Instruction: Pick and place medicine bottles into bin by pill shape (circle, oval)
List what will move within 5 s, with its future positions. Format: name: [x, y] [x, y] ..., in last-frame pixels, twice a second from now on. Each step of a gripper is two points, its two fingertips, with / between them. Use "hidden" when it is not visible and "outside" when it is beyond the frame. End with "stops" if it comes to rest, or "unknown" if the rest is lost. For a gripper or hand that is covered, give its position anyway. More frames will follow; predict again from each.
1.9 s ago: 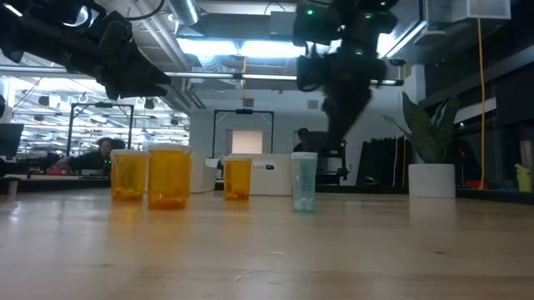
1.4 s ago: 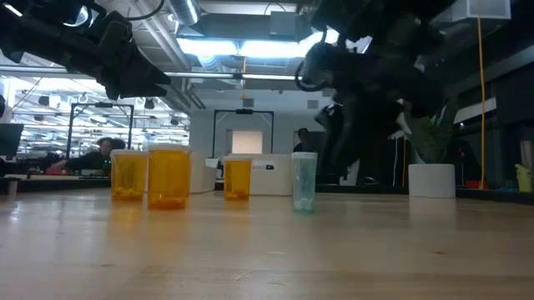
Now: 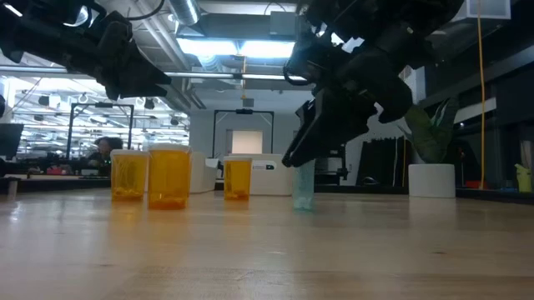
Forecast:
translucent teal medicine bottle: [305, 181] [280, 138] [279, 134] [273, 164] hidden hidden hidden hidden hidden hidden hidden
robot's left gripper: [166, 94]/[171, 82] [166, 94]/[171, 83] [166, 94]/[170, 84] [166, 94]/[170, 84] [166, 94]/[170, 84] [166, 94]/[170, 84] [166, 94]/[170, 84] [174, 91]/[178, 76] [187, 93]/[195, 92] [140, 94]/[143, 94] [135, 100]/[137, 98]
robot's right gripper: [293, 165]/[285, 166] [268, 132]/[268, 129] [264, 124]/[267, 124] [261, 159]/[264, 157] [261, 160]/[265, 158] [254, 122]/[259, 122] [300, 109]/[302, 115] [383, 149]/[376, 152] [405, 165]/[398, 166] [412, 164]/[401, 165] [396, 98]/[387, 105]

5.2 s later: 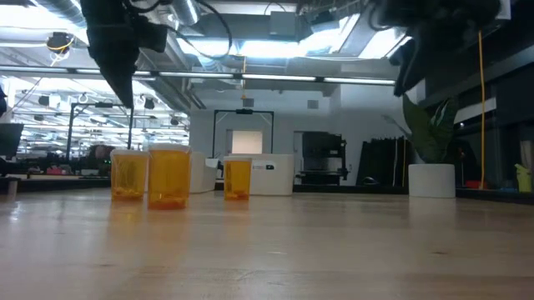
orange medicine bottle: hidden hidden hidden hidden hidden hidden hidden [186, 177] [188, 177] [192, 171] [195, 165]
robot's left gripper: [128, 108]/[128, 105] [135, 118]/[139, 116] [143, 135]/[143, 135] [146, 137]/[149, 137] [139, 155]/[139, 156] [134, 166]/[129, 169] [170, 159]/[167, 163] [175, 162]/[170, 165] [193, 172]/[188, 176] [194, 171]/[191, 175] [211, 124]/[213, 125]
robot's right gripper: [407, 90]/[397, 97] [422, 100]/[416, 107] [417, 100]/[413, 106] stops

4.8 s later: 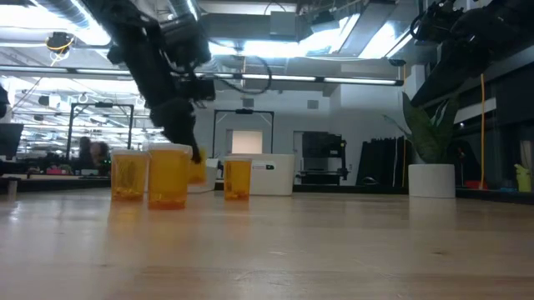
orange medicine bottle: [237, 178] [237, 178] [237, 178] [237, 178] [237, 178] [237, 178] [237, 178] [237, 174] [237, 167] [194, 115] [184, 153]
robot's left gripper: [199, 159]/[199, 160] [206, 110]/[212, 112] [182, 163]/[189, 165] [189, 160]/[201, 163] [209, 129]/[216, 123] [217, 134]/[213, 130] [226, 175]/[223, 178] [240, 176]/[237, 178] [240, 164]/[239, 164] [192, 109]/[195, 111] [193, 151]/[196, 152]

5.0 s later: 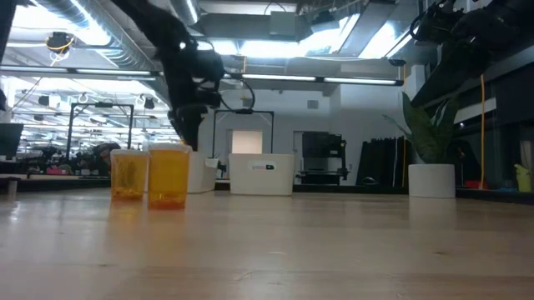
orange medicine bottle: [128, 175] [128, 175] [128, 175] [128, 175] [128, 175] [131, 175] [136, 175] [166, 124] [171, 118] hidden hidden
robot's left gripper: [191, 149]/[194, 150] [193, 166]/[198, 167] [194, 142]/[199, 144] [171, 98]/[173, 93] [93, 140]/[85, 138] [123, 167]/[115, 170] [149, 162]/[143, 161] [174, 108]/[170, 108] [174, 109]/[176, 111] [174, 145]/[176, 146] [175, 165]/[178, 166]

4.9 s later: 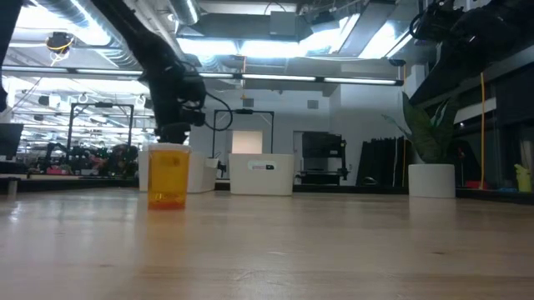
orange medicine bottle: [169, 177] [169, 177] [169, 177] [169, 177] [169, 177] [169, 177] [180, 177] [194, 177] [206, 178] [209, 178] [214, 178]
robot's left gripper: [176, 165]/[179, 166] [175, 165]/[179, 166] [177, 137]/[182, 138] [155, 116]/[154, 106] [124, 161]/[106, 154] [150, 188]/[132, 189] [179, 169]/[163, 165] [197, 160]/[181, 154] [205, 155]/[190, 149] [207, 155]/[195, 149] [210, 155]/[196, 146]

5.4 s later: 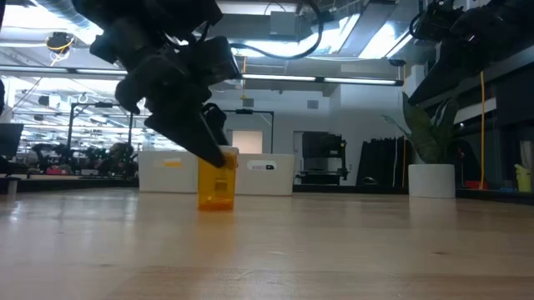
orange medicine bottle: [217, 178] [221, 161] [199, 107] [178, 139] [170, 156] [165, 167] [165, 171] stops
robot's left gripper: [233, 167]/[221, 163] [233, 144]/[227, 138] [204, 95]/[206, 96] [176, 133]/[182, 134] [173, 150]/[179, 151] [169, 162]/[175, 163] [169, 160]/[179, 162] [182, 119]/[195, 114] [199, 102]/[212, 91] [160, 125]/[165, 114] [145, 147]/[138, 137]
robot's right gripper: [416, 99]/[410, 105] [416, 99]/[410, 105] [416, 100]/[410, 105] [416, 100]/[411, 105] [416, 100]/[411, 105] [416, 100]/[411, 105] [416, 100]/[411, 106] [417, 100]/[411, 105] [411, 94]/[407, 101] [400, 81]/[397, 90] [393, 71]/[390, 81]

